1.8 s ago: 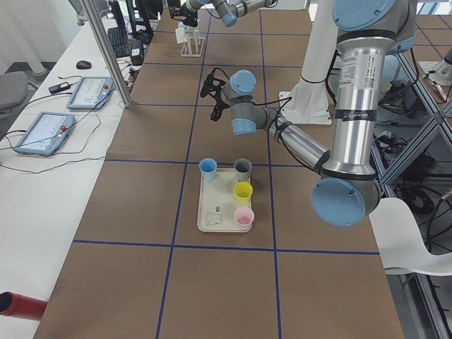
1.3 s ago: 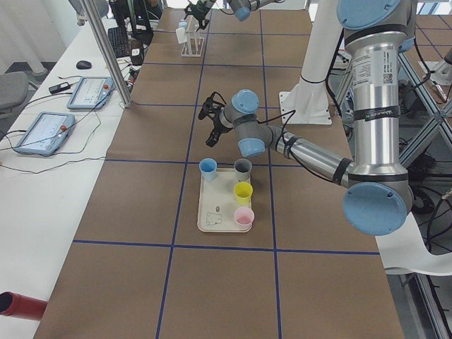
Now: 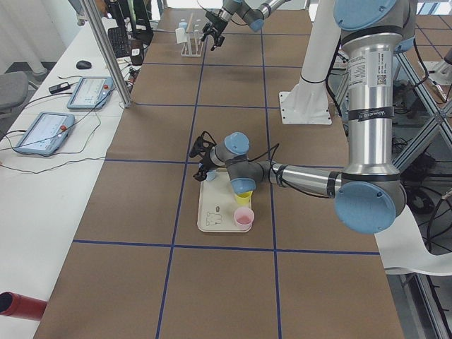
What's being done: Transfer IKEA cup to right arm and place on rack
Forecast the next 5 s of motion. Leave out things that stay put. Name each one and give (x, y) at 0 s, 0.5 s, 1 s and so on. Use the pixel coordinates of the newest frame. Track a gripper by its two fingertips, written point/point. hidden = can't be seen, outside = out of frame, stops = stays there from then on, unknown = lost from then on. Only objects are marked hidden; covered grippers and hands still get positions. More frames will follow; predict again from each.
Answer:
robot's left gripper: (197, 177)/(202, 164) (202, 175)/(205, 167) (204, 171)/(204, 171) (203, 166)/(203, 166) (200, 140)/(200, 140) (212, 92)/(212, 91) (226, 65)/(226, 64) (227, 64)/(227, 64) (232, 67)/(232, 66) (232, 70)/(232, 70) (231, 72)/(231, 72)
robot's right gripper: (213, 50)/(204, 42) (213, 50)/(204, 42) (213, 50)/(204, 42) (213, 51)/(204, 43) (217, 57)/(206, 49) (230, 62)/(217, 57) (240, 70)/(227, 65) (245, 72)/(231, 67) stops

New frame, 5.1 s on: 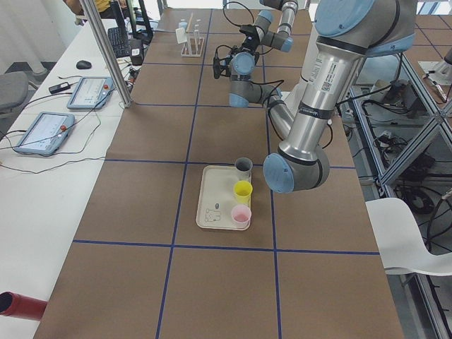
blue cup: hidden hidden hidden (220, 57) (213, 48) (202, 33) (199, 25) (199, 21) (199, 20) (198, 23) (197, 27)
robot's left gripper: (231, 72)/(231, 72) (231, 72)/(231, 71) (230, 74)/(230, 66) (220, 90)/(222, 71) (208, 112)/(214, 95) (209, 115)/(215, 98) stops
robot's right gripper: (246, 69)/(231, 64) (242, 69)/(232, 65) (242, 69)/(231, 65) (235, 67)/(226, 62) (220, 52)/(211, 46) (208, 33)/(200, 26) (208, 19)/(199, 13) (207, 15)/(198, 11) (206, 18)/(197, 15) (204, 18)/(195, 17) (202, 20)/(193, 19)

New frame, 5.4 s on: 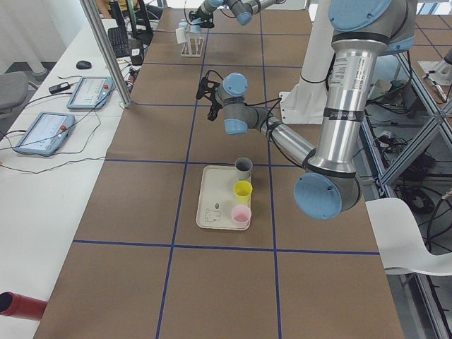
robot's left gripper: (210, 116)/(216, 98) (210, 115)/(216, 98) (210, 115)/(216, 98) (210, 127)/(218, 110) (205, 152)/(216, 137) (207, 187)/(222, 173) (217, 225)/(231, 210) (221, 232)/(234, 215) (224, 231)/(238, 215) (228, 228)/(238, 216) (232, 223)/(236, 218)
robot's right gripper: (202, 21)/(193, 21) (201, 22)/(193, 22) (203, 22)/(191, 22) (201, 22)/(188, 20) (206, 30)/(194, 22) (215, 43)/(204, 33) (220, 51)/(210, 43) stops

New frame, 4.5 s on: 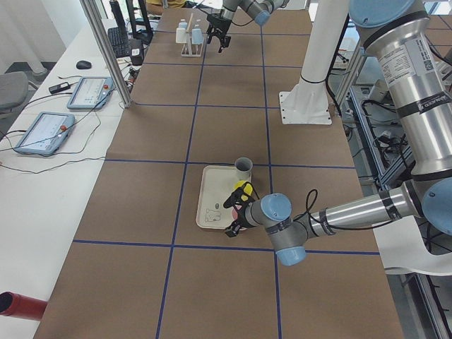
pink cup: (241, 215) (241, 215) (237, 206) (230, 190) (223, 173) hidden hidden hidden hidden hidden hidden
robot's left gripper: (228, 228)/(238, 217) (232, 223)/(236, 218) (234, 220)/(237, 217) (237, 214)/(237, 213) (223, 192)/(223, 192) (210, 137)/(210, 137) (216, 87)/(216, 86) (230, 67)/(230, 67) (235, 66)/(235, 65) (238, 68)/(238, 68) (239, 69)/(239, 68)
robot's right gripper: (221, 52)/(210, 44) (220, 52)/(210, 44) (220, 52)/(210, 44) (220, 53)/(210, 45) (223, 57)/(212, 49) (228, 62)/(216, 56) (238, 71)/(225, 65) (245, 73)/(231, 67) (248, 72)/(233, 66) stops

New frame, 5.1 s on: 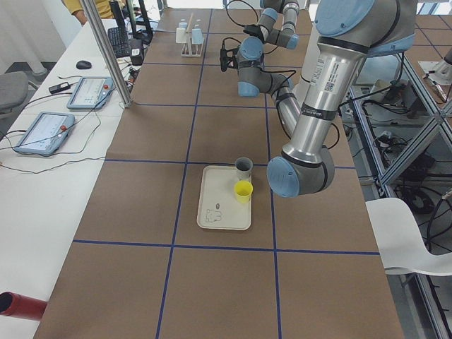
pink cup: hidden hidden hidden hidden hidden hidden (199, 36) (199, 31) (199, 22) (198, 12) (198, 16)
robot's left gripper: (239, 69)/(239, 69) (239, 71)/(239, 70) (239, 71)/(239, 70) (239, 70)/(239, 67) (233, 81)/(234, 62) (226, 96)/(229, 77) stops
robot's right gripper: (250, 70)/(235, 65) (250, 70)/(235, 65) (249, 69)/(236, 65) (247, 69)/(236, 66) (243, 69)/(233, 65) (229, 65)/(220, 60) (213, 53)/(205, 46) (205, 31)/(197, 24) (208, 13)/(199, 8) (204, 9)/(196, 6) (203, 13)/(195, 12)

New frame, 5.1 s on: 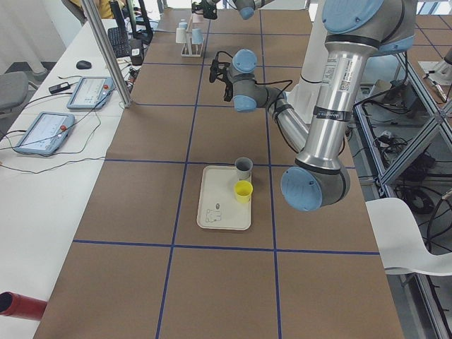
pink cup: (198, 17) (198, 18) (198, 21) (198, 24) (198, 28) stops
robot's left gripper: (226, 97)/(230, 78) (226, 97)/(230, 78) (226, 97)/(230, 78) (226, 97)/(230, 79) (226, 97)/(230, 79) (226, 97)/(230, 79) (226, 97)/(230, 78) (227, 97)/(230, 78) (228, 101)/(232, 83) (223, 126)/(231, 109) (215, 162)/(225, 147)
robot's right gripper: (203, 14)/(195, 12) (202, 15)/(194, 14) (201, 14)/(193, 15) (201, 16)/(193, 17) (201, 18)/(194, 20) (201, 18)/(194, 20) (201, 18)/(194, 20) (203, 18)/(193, 20) (203, 19)/(192, 19) (207, 29)/(196, 22) (213, 42)/(203, 32)

